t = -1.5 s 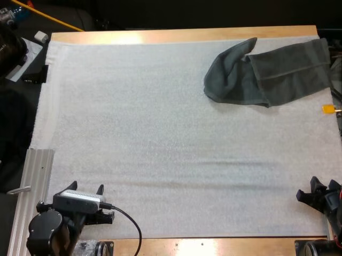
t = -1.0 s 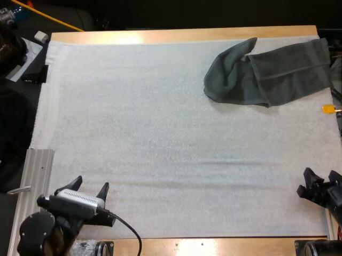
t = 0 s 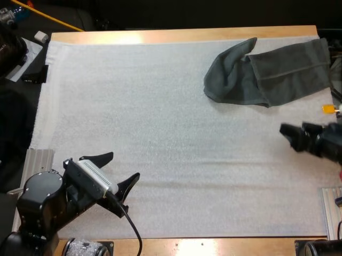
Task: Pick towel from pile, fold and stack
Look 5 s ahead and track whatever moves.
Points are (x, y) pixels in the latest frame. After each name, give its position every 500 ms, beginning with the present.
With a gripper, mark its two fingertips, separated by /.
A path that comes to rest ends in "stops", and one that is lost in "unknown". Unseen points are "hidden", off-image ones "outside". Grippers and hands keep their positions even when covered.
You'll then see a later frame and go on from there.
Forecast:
dark gray towel: (235, 77) (235, 77) (235, 77) (235, 77) (236, 77) (227, 110) (217, 151) (210, 174) (207, 168) (205, 163) (205, 163)
left gripper: (113, 153)/(139, 173) (113, 152)/(140, 173) (114, 152)/(140, 172) (115, 152)/(142, 172) (117, 152)/(142, 173) (117, 153)/(142, 174) (117, 153)/(143, 174) (118, 153)/(143, 174) (118, 153)/(143, 174) (118, 154)/(143, 175) (118, 161)/(142, 181)
right gripper: (281, 127)/(303, 124) (254, 109)/(272, 106) (227, 90)/(240, 87) (215, 78)/(229, 77) (212, 76)/(217, 75) (207, 108)/(210, 106) (201, 148)/(204, 146) (195, 168)/(198, 163) (190, 155)/(194, 148) (189, 150)/(194, 140) (209, 175)/(215, 164)

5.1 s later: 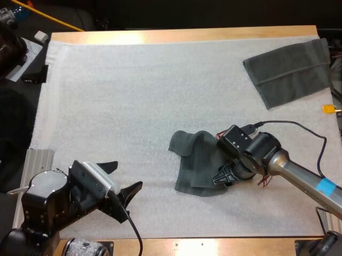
dark gray towel: (205, 163) (205, 163) (204, 161) (206, 152) (210, 154) (214, 155) (216, 156) (216, 157) (217, 157) (217, 155) (217, 150)
left gripper: (118, 163)/(142, 182) (118, 168)/(142, 187) (117, 172)/(141, 191) (117, 175)/(141, 194) stops
right gripper: (213, 180)/(220, 169) (209, 190)/(213, 183) (203, 195)/(206, 192) (196, 185)/(198, 180) (202, 184)/(206, 176) (208, 183)/(214, 172) (212, 183)/(219, 171) (213, 184)/(218, 176) (214, 186)/(218, 180) (217, 183)/(219, 179) (221, 171)/(224, 167)

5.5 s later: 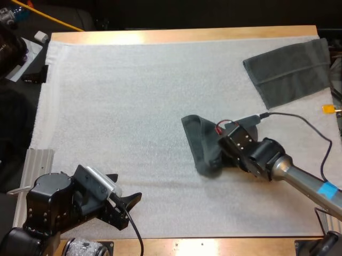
dark gray towel: (216, 143) (217, 151) (217, 151) (217, 151) (217, 151) (217, 150) (217, 149) (211, 136) (206, 132) (201, 132) (197, 132)
right gripper: (209, 165)/(213, 162) (210, 178)/(214, 170) (219, 176)/(224, 166) (218, 179)/(224, 167) (204, 190)/(213, 176) (197, 181)/(206, 172) (196, 176)/(199, 173) (183, 146)/(184, 143) (183, 142)/(185, 138) (187, 146)/(189, 142) (191, 149)/(193, 146)

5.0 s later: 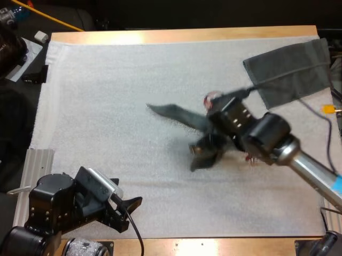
dark gray towel: (197, 132) (203, 157) (204, 162) (204, 162) (204, 162) (204, 162) (202, 158) (197, 148) (193, 146) (196, 150) (201, 156)
right gripper: (191, 149)/(193, 146) (201, 203)/(203, 199) (200, 207)/(203, 204) (210, 197)/(215, 187) (204, 192)/(211, 183) (200, 190)/(204, 184) (198, 178)/(200, 175) (195, 152)/(197, 148) (189, 143)/(191, 140) (192, 155)/(194, 152) (198, 170)/(200, 167)

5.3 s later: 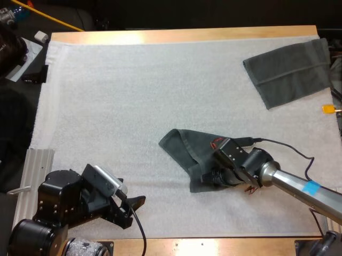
left gripper: (123, 179)/(145, 197) (124, 180)/(146, 197) (124, 179)/(146, 197) (126, 178)/(148, 197) (129, 178)/(150, 198) (132, 179)/(152, 199) stops
right gripper: (201, 180)/(204, 177) (203, 174)/(207, 170) (207, 166)/(211, 162) (214, 159)/(221, 153) (219, 168)/(226, 159) (216, 188)/(222, 177) (216, 183)/(221, 175) (215, 178)/(219, 172) (214, 174)/(216, 171) (213, 171)/(215, 168) (208, 180)/(210, 176)

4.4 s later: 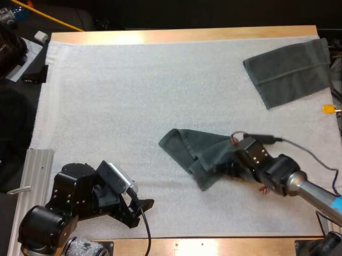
dark gray towel: (204, 155) (202, 160) (201, 164) (198, 168) (198, 169) (199, 169) (198, 169) (200, 162) (201, 147) (202, 141) (200, 144)
right gripper: (214, 170)/(216, 166) (209, 178)/(211, 175) (205, 187)/(207, 183) (199, 190)/(203, 183) (205, 192)/(211, 182) (210, 197)/(217, 186) (207, 193)/(210, 187) (201, 181)/(203, 178) (194, 163)/(196, 159) (190, 157)/(192, 153) (186, 161)/(188, 157)

